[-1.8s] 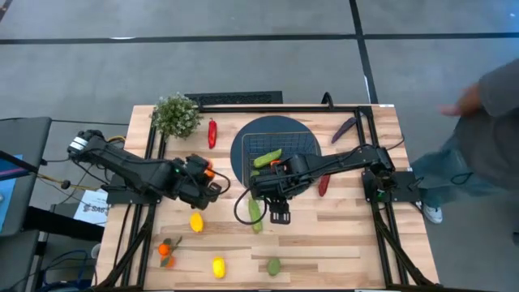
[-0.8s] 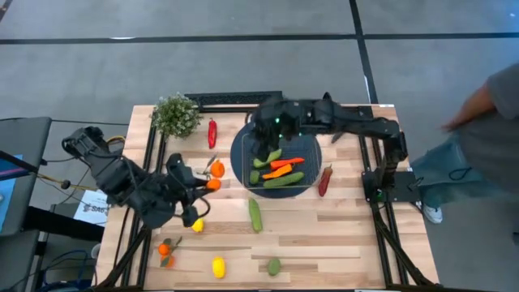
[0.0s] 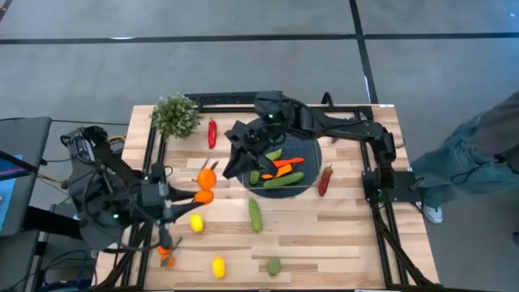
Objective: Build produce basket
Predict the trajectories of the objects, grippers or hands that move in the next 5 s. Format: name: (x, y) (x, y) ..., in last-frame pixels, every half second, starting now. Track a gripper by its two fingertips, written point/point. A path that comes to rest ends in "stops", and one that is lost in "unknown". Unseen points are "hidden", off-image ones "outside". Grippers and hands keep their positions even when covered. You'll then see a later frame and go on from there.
pair of oranges on a leafy stem: (205, 186) (201, 195) (200, 195) (200, 195) (200, 195) (200, 195) (200, 195) (201, 195) (203, 191) (215, 171) (248, 151)
robot's left gripper: (202, 196)/(202, 199) (196, 206)/(197, 209) (196, 206)/(197, 209) (197, 204)/(197, 209) (197, 204)/(197, 209) (197, 204)/(198, 209) (197, 205)/(198, 210) (197, 205)/(198, 210) (198, 199)/(199, 206) (204, 162)/(210, 180) (191, 143)/(201, 159)
robot's right gripper: (228, 179)/(225, 177) (219, 185)/(216, 180) (226, 185)/(217, 175) (222, 180)/(212, 168) (219, 181)/(210, 169) (209, 189)/(200, 178) (215, 189)/(205, 178) (213, 186)/(209, 182) (211, 184)/(211, 184) (214, 173)/(214, 173) (253, 143)/(253, 143)

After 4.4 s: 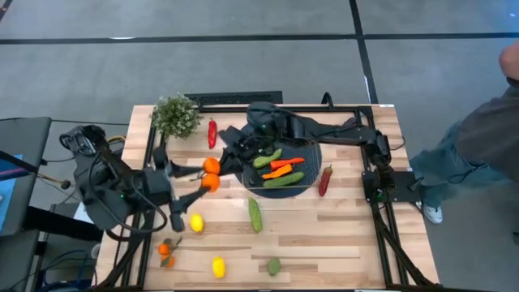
pair of oranges on a leafy stem: (211, 174) (243, 154) (275, 148) (279, 163) (282, 168) (286, 169) (290, 167) stops
robot's left gripper: (205, 168)/(211, 185) (191, 142)/(201, 158) (192, 146)/(202, 161) (196, 153)/(204, 169) (196, 154)/(203, 169) (196, 155)/(203, 170) (196, 155)/(203, 171) (196, 156)/(204, 171) (197, 158)/(204, 173) stops
robot's right gripper: (212, 176)/(212, 176) (247, 144)/(247, 144) (290, 140)/(290, 140) (297, 156)/(297, 156) (295, 162)/(295, 162) (298, 165)/(299, 164) (312, 169)/(316, 161) (321, 166)/(329, 159) (332, 180)/(343, 178) (325, 169)/(338, 168) (327, 162)/(339, 160)

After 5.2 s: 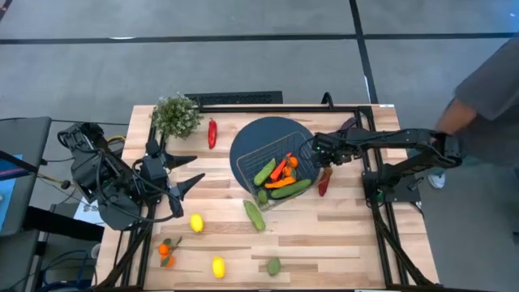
dark red pepper: (324, 182) (324, 182) (324, 182) (324, 182) (324, 182) (324, 182) (324, 182) (330, 183) (338, 172) (309, 149) (296, 173)
robot's left gripper: (198, 157)/(205, 173) (201, 153)/(208, 168) (203, 156)/(210, 171) (204, 161)/(210, 176) stops
robot's right gripper: (326, 163)/(338, 161) (338, 173)/(350, 169) (338, 165)/(351, 163) (326, 162)/(334, 163) (330, 160)/(338, 161) (329, 165)/(337, 166) (326, 166)/(333, 167) (330, 166)/(330, 166) (332, 153)/(333, 153) (303, 126)/(303, 126) (279, 154)/(279, 154)

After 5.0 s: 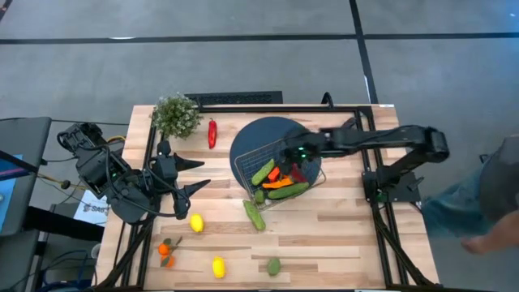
dark red pepper: (296, 173) (296, 180) (295, 185) (293, 185) (291, 183) (288, 181) (285, 180) (281, 179) (279, 178) (277, 177) (277, 170)
wire basket: (277, 171) (277, 171) (277, 171) (277, 171) (277, 171) (277, 170) (275, 168) (274, 166) (272, 165) (272, 163) (272, 157)
robot's right gripper: (279, 154)/(279, 154) (264, 175)/(264, 175) (273, 184)/(273, 184) (271, 188)/(271, 187) (267, 188)/(267, 183) (258, 170)/(259, 165) (255, 162)/(255, 159) (253, 144)/(254, 142) (258, 142)/(259, 140) (272, 146)/(272, 146) (279, 134)/(279, 134)

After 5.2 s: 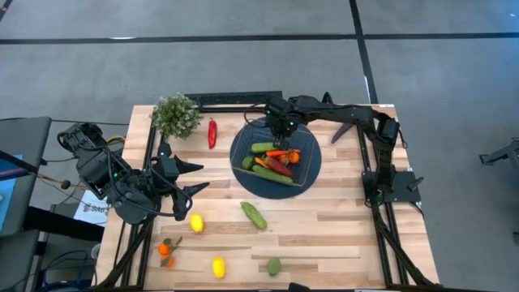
robot's left gripper: (204, 167)/(209, 182) (204, 167)/(209, 182) (204, 167)/(209, 182) (203, 167)/(209, 182) (203, 167)/(208, 182) (202, 166)/(207, 181) (200, 164)/(205, 179) (190, 146)/(199, 159) (186, 121)/(198, 130) (183, 107)/(196, 115) (182, 95)/(193, 104)
robot's right gripper: (281, 132)/(281, 132) (289, 156)/(289, 156) (300, 145)/(301, 145) (304, 139)/(304, 139) (314, 124)/(314, 124) (350, 114)/(354, 113) (353, 130)/(365, 131) (343, 137)/(355, 138) (330, 135)/(341, 137) (337, 135)/(349, 137) (335, 134)/(345, 137)

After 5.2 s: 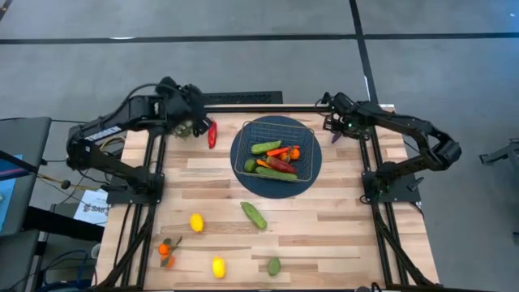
dark red pepper: (280, 165) (280, 165) (280, 165) (280, 165) (280, 165) (280, 165) (274, 166) (270, 167) (270, 167) (267, 168) (264, 170)
purple eggplant: (345, 129) (345, 129) (344, 129) (342, 129) (338, 127) (327, 127) (320, 111) (309, 105) (282, 136) (277, 154) (279, 156)
wire basket: (275, 152) (275, 152) (275, 152) (275, 152) (275, 152) (275, 152) (273, 154) (272, 157) (271, 157) (269, 158) (267, 161)
robot's right gripper: (335, 132)/(346, 135) (341, 125)/(351, 130) (335, 132)/(345, 136) (332, 138)/(342, 141) (333, 138)/(336, 138) (323, 137)/(324, 137) (325, 119)/(326, 119) (301, 113)/(302, 113) (282, 153)/(282, 152) (277, 172)/(278, 172) (287, 163)/(288, 162)

